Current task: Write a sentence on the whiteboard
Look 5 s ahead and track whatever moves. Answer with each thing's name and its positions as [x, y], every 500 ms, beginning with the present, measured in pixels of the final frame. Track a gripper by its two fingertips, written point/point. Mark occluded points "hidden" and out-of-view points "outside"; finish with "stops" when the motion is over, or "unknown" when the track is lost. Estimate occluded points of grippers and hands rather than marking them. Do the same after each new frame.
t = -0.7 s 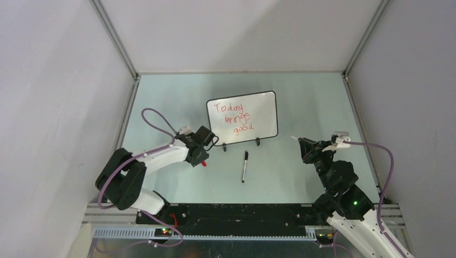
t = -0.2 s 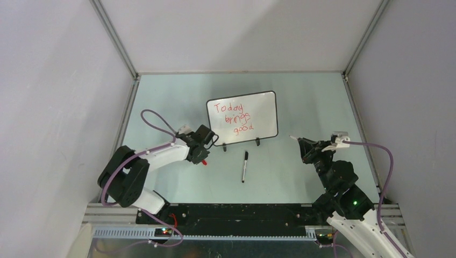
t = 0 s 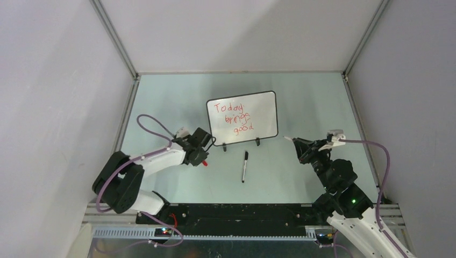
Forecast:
red marker cap: [204, 162] [213, 156] [220, 152] stops
white-barrelled red marker: [299, 142] [268, 152] [245, 161] [240, 164] stops
robot's left gripper: [201, 159]/[202, 159] [210, 152]/[211, 151] [219, 150]/[220, 149] stops
robot's right gripper: [294, 138]/[295, 138] [258, 153]/[259, 152] [239, 162]/[240, 160] [238, 162]/[239, 160] [235, 164]/[236, 163] [234, 163]/[235, 162] [234, 162]/[235, 161] [233, 162]/[234, 160] stops

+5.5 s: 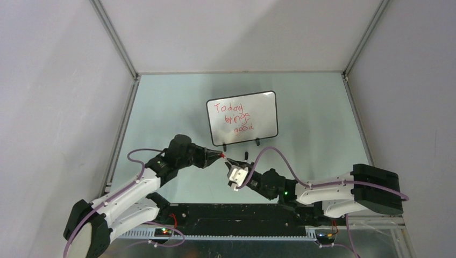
red marker cap: [221, 155] [219, 155] [233, 153] [247, 152] hidden hidden [264, 162] [261, 165] [258, 171] stops
white-barrelled red marker: [234, 165] [231, 165] [244, 158] [257, 151] hidden hidden [274, 158] [272, 162] [271, 168] stops
robot's left gripper: [221, 155]/[221, 153] [220, 155]/[220, 153] [222, 155]/[222, 154] [216, 167]/[218, 152] [197, 152]/[209, 141] [185, 153]/[200, 145] [178, 151]/[194, 143] [173, 151]/[190, 142] [166, 146]/[185, 140] [149, 142]/[169, 136] [147, 135]/[166, 130]
robot's right gripper: [226, 160]/[227, 159] [224, 159]/[225, 158] [224, 157]/[225, 156] [245, 150]/[247, 149] [265, 159]/[266, 158] [263, 168]/[264, 167] [271, 157]/[272, 157] [261, 152]/[273, 155] [280, 141]/[297, 145] [310, 133]/[328, 141] [305, 133]/[324, 137]

